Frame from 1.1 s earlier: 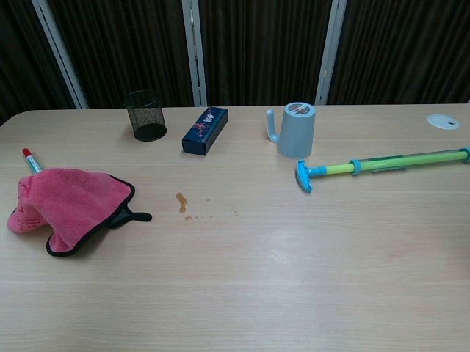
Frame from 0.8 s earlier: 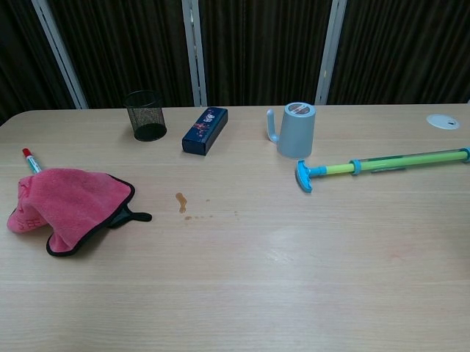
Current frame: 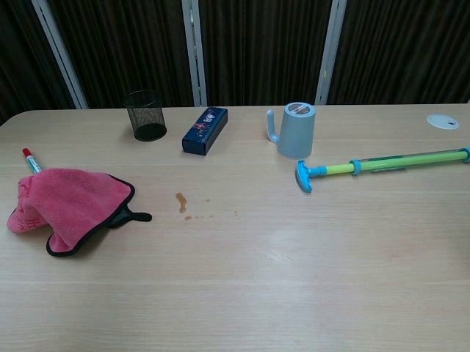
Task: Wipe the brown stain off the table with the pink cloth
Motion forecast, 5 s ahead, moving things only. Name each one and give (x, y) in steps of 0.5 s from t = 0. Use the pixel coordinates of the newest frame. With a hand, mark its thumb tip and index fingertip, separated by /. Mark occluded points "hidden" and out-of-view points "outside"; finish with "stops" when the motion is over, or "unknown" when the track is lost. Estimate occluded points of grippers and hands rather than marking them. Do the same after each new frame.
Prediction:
pink cloth with black trim: (73, 207) (73, 207) (73, 207) (71, 192) (135, 159) (203, 192) (214, 217) (156, 197) (150, 199) (211, 214) (227, 206)
five-fingered robot hand: outside outside (36, 219)/(76, 158) (41, 197)/(66, 168) (104, 165)/(125, 139) (173, 196)/(192, 168) (190, 218)/(210, 194) (132, 202)/(150, 179) (126, 202)/(145, 179) (186, 213)/(206, 189) (204, 205)/(224, 181)

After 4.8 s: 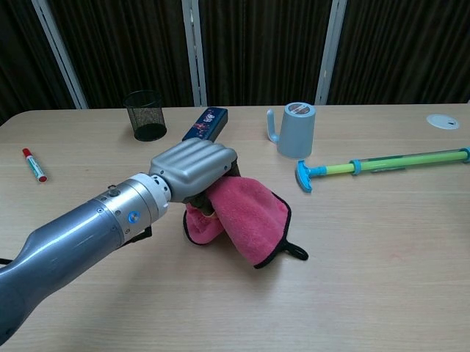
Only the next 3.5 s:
pink cloth with black trim: (242, 218) (205, 188) (191, 184) (222, 198) (226, 201) (132, 177) (43, 197) (34, 243)
five-fingered robot hand: (217, 216)/(238, 191) (184, 188)/(203, 166) (172, 184)/(189, 162) (202, 196)/(220, 174) (201, 200)/(220, 177) (102, 177)/(122, 151) (0, 180)/(28, 142) outside

